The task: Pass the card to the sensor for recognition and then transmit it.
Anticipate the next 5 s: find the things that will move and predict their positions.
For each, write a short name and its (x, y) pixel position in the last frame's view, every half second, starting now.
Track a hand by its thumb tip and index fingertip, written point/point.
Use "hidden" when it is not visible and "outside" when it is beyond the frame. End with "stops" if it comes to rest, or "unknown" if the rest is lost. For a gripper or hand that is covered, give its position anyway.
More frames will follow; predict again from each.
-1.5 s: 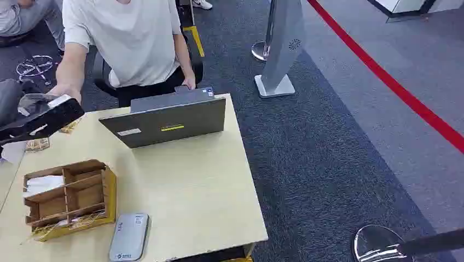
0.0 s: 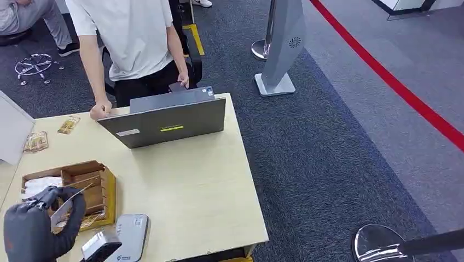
white ID card: (66, 205) (82, 220) (98, 235) (104, 238) (95, 222) (86, 206) (71, 186) hidden (19, 79) (64, 108) (90, 123)
left robot hand: (78, 195)/(71, 190) (92, 212)/(85, 207) (106, 229)/(99, 223) (110, 233)/(104, 227) (100, 217)/(94, 212) (91, 201)/(85, 197) (76, 182)/(70, 177) outside outside (58, 165)/(13, 122) (81, 209)/(41, 165)
human hand on the left: (108, 110)/(104, 116) (109, 110)/(104, 116) (109, 111)/(105, 116) (105, 112)/(102, 117) (94, 114)/(94, 120) (82, 117)/(87, 122) (69, 117)/(74, 123) (14, 74)/(14, 87) (6, 75)/(3, 85) (66, 104)/(56, 109) (98, 117)/(86, 119)

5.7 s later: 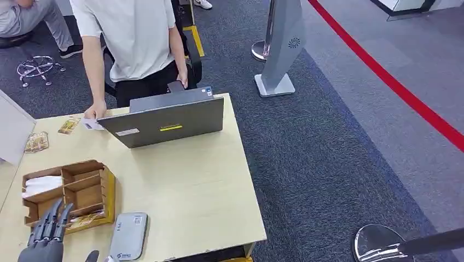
white ID card: (92, 124) (94, 126) (97, 127) (100, 128) (102, 130) hidden hidden hidden hidden hidden hidden
left robot hand: (96, 253)/(71, 205) (73, 254)/(43, 212) (61, 249)/(28, 211) (82, 234)/(55, 194) (109, 228)/(89, 186) (107, 232)/(88, 189) (102, 232)/(80, 190) (102, 233)/(79, 192) (95, 236)/(70, 195) (87, 238)/(61, 197) (85, 238)/(58, 197)
human hand on the left: (99, 117)/(88, 120) (99, 117)/(89, 120) (99, 117)/(90, 120) (100, 116)/(92, 120) (101, 115)/(95, 120) (103, 114)/(96, 119) (104, 113)/(97, 119) (106, 111)/(100, 118) (103, 117)/(97, 124) (99, 122)/(94, 129) (99, 125)/(94, 132)

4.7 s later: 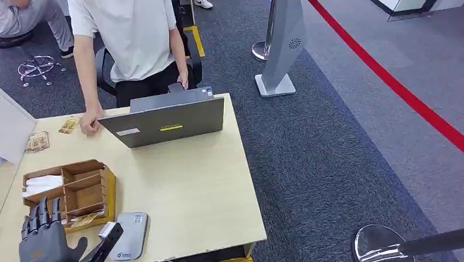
small yellow card packet: (86, 220) (86, 220) (86, 220) (86, 219) (66, 192) (47, 166) (28, 139) hidden hidden (130, 162) (108, 152)
left robot hand: (84, 240)/(57, 198) (86, 237)/(59, 195) (85, 233)/(59, 193) (77, 221)/(72, 214) (65, 192)/(61, 184) (53, 163)/(50, 154) (41, 134)/(40, 124) (36, 120)/(27, 100) (31, 107)/(15, 75) (22, 120)/(2, 101) outside
human hand on the left: (98, 124)/(93, 132) (100, 125)/(95, 132) (100, 125)/(95, 132) (100, 126)/(95, 132) (97, 128)/(93, 134) (95, 130)/(91, 135) (92, 132)/(89, 137) (55, 103)/(54, 117) (18, 75)/(19, 97) (97, 128)/(95, 139) (105, 139)/(102, 147)

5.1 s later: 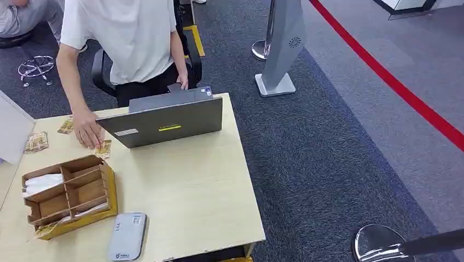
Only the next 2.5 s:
small yellow card packet: (103, 149) (99, 125) (93, 145) (86, 193) (86, 213) (87, 217)
human hand on the left: (102, 138)/(99, 146) (100, 118)/(95, 122) (91, 140)/(89, 145) (77, 190)/(80, 198) (62, 193)/(64, 205) (78, 165)/(68, 177)

